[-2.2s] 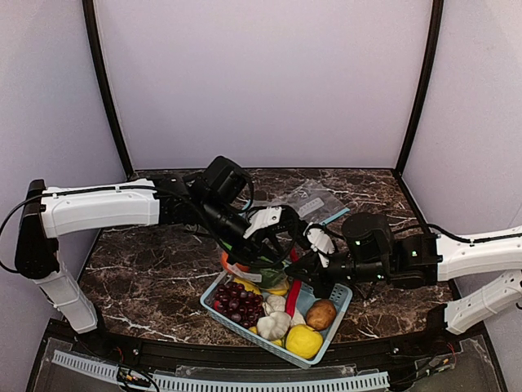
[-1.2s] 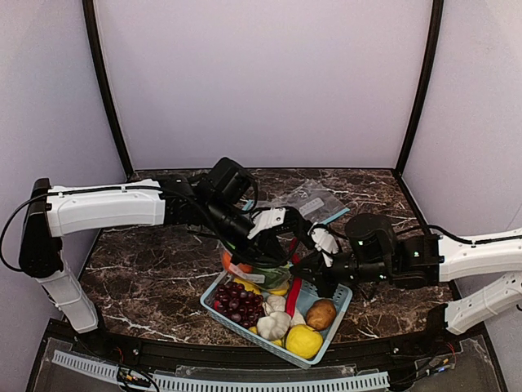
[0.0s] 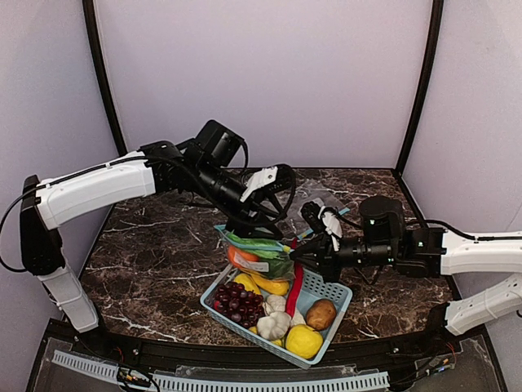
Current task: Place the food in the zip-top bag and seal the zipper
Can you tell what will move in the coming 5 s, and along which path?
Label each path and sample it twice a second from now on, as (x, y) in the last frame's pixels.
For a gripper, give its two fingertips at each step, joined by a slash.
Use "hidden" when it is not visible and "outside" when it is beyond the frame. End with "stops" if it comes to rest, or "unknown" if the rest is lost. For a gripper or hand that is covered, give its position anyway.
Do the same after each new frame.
zip-top bag with vegetables: (257, 255) (257, 255) (257, 254) (256, 253) (260, 253) (266, 259) (267, 261) (266, 262) (258, 268) (252, 273) (255, 274)
light blue produce basket: (276, 309) (276, 309) (276, 309) (276, 309) (276, 309) (276, 309) (276, 309) (276, 309) (271, 305) (267, 302) (267, 302)
long red chili pepper: (296, 281) (296, 281) (296, 281) (296, 281) (299, 281) (304, 281) (307, 281) (307, 281) (299, 279) (294, 278) (298, 279)
robot's left gripper: (285, 218)/(281, 238) (289, 240)/(285, 253) (289, 245)/(287, 250) (288, 245)/(288, 247) (288, 243)/(287, 245) (284, 242)/(284, 244) (275, 242)/(274, 245) (269, 243)/(269, 246) (250, 250)/(250, 253) (258, 255)/(258, 257) (260, 257)/(260, 259)
robot's right gripper: (291, 256)/(291, 256) (291, 255)/(291, 254) (291, 254)/(291, 254) (294, 249)/(294, 249) (300, 247)/(300, 246) (308, 245)/(308, 244) (313, 244)/(313, 243) (313, 244)/(313, 244) (321, 242)/(321, 242) (292, 254)/(301, 237) (276, 266)/(281, 253)

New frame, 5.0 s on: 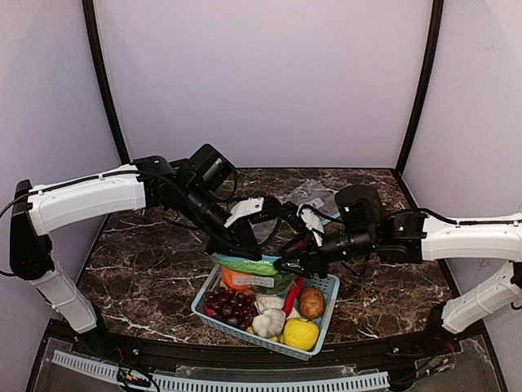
zip-top bag with vegetables: (255, 274) (259, 274) (268, 273) (272, 273) (276, 272) (279, 272) (268, 283) stops
long red chili pepper: (299, 279) (299, 279) (299, 279) (299, 279) (299, 279) (299, 279) (310, 289) stops
robot's left gripper: (260, 256)/(260, 259) (262, 253)/(262, 255) (265, 249)/(264, 251) (264, 249)/(264, 251) (265, 247)/(265, 249) (265, 248)/(264, 250) (259, 267)/(258, 269) (259, 269)/(259, 272) (259, 270)/(259, 272) (260, 269)/(260, 271) (262, 265)/(261, 267)
robot's right gripper: (275, 266)/(279, 254) (277, 260)/(278, 260) (287, 260)/(287, 260) (291, 260)/(291, 260) (295, 258)/(296, 258) (297, 259)/(297, 259) (283, 277)/(287, 266) (274, 276)/(279, 265) (268, 272)/(273, 262) (263, 270)/(268, 262) (267, 266)/(268, 266)

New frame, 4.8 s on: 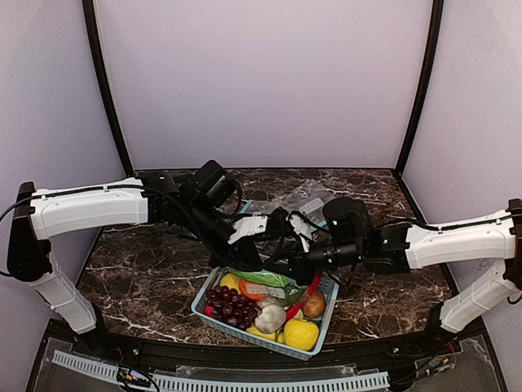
long red chili pepper: (312, 287) (314, 289) (315, 289) (315, 289) (315, 289) (316, 291) (316, 290) (319, 291) stops
robot's left gripper: (260, 266)/(260, 268) (264, 260)/(264, 263) (261, 258)/(261, 260) (256, 257)/(256, 259) (254, 256)/(253, 258) (254, 260)/(254, 263) (249, 265)/(248, 267) (253, 269)/(253, 271) (254, 274)/(253, 276) (254, 270)/(254, 272) (254, 269)/(253, 271)
robot's right gripper: (265, 267)/(265, 266) (272, 263)/(272, 262) (273, 261)/(273, 261) (273, 260)/(273, 260) (273, 260)/(273, 260) (273, 266)/(275, 262) (268, 288)/(276, 262) (272, 279)/(282, 246) (267, 285)/(275, 254) (271, 290)/(278, 262) (268, 290)/(273, 266)

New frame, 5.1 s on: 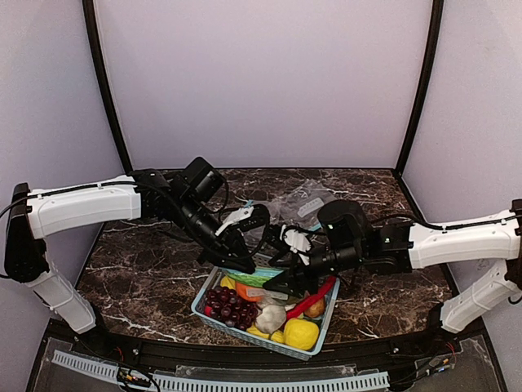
zip-top bag with vegetables: (263, 286) (266, 286) (272, 279) (275, 275) (278, 273) (281, 272) (278, 280) (273, 290) stops
robot's left gripper: (254, 270)/(253, 271) (254, 268)/(253, 270) (253, 259)/(253, 261) (250, 256)/(250, 258) (251, 253)/(251, 256) (252, 252)/(252, 254) (254, 257)/(254, 259) (253, 273)/(253, 275) stops
robot's right gripper: (265, 288)/(270, 266) (267, 286)/(270, 273) (270, 278)/(273, 266) (271, 274)/(274, 262) (274, 271)/(279, 259) (277, 270)/(282, 257) (278, 275)/(282, 263) (280, 290)/(285, 271) (268, 276)/(271, 267) (263, 275)/(266, 263) (268, 278)/(269, 275)

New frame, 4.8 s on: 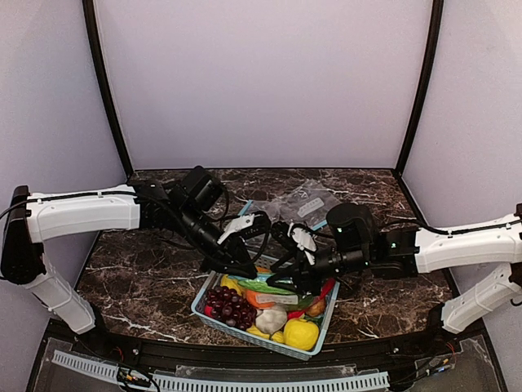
zip-top bag with vegetables: (274, 292) (274, 290) (284, 285) (289, 284) (307, 250) (347, 221) (372, 229) (368, 243) (378, 248) (386, 247) (386, 247)
robot's left gripper: (255, 274)/(255, 276) (254, 268)/(253, 269) (245, 260)/(245, 262) (245, 257)/(245, 262) (226, 215)/(235, 239) (163, 194)/(182, 198) (134, 200)/(156, 202) (128, 201)/(152, 203) (126, 202)/(151, 204) (122, 208)/(150, 208) (108, 187)/(137, 188)
robot's right gripper: (268, 284)/(271, 272) (271, 272)/(271, 271) (279, 270)/(279, 269) (283, 268)/(283, 267) (298, 249)/(298, 248) (342, 184)/(343, 184) (378, 210)/(378, 210) (367, 219)/(371, 221) (371, 220)/(395, 227) (379, 210)/(407, 216) (397, 192)/(426, 194)

